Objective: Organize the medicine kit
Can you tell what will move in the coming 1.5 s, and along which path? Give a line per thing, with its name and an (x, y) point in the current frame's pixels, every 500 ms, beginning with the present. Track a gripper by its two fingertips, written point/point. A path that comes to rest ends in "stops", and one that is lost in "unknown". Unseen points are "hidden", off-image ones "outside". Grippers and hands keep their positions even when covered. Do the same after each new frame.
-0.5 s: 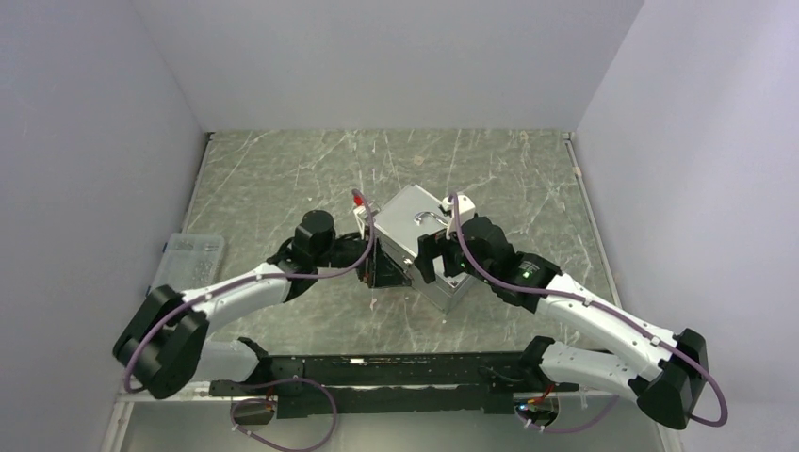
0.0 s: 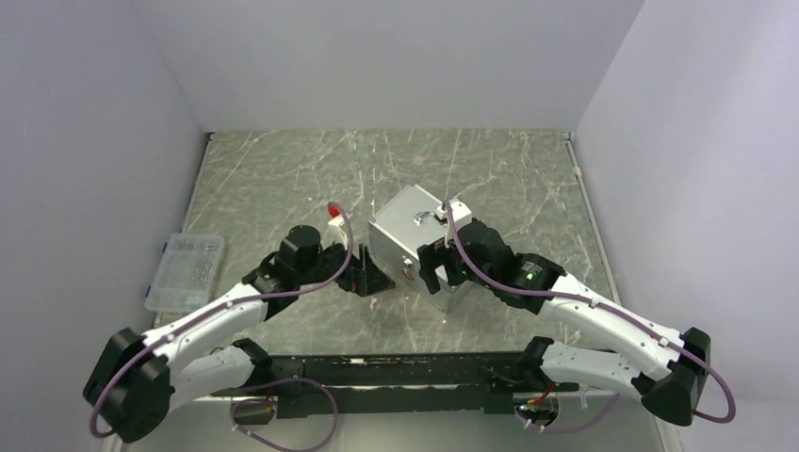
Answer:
robot's left gripper: (375, 274)/(394, 283) (336, 247)/(365, 257) (273, 231)/(314, 237) (251, 241)/(295, 242)
robot's right gripper: (421, 271)/(454, 252) (440, 233)/(480, 224) (476, 227)/(519, 231) (493, 232)/(536, 237)

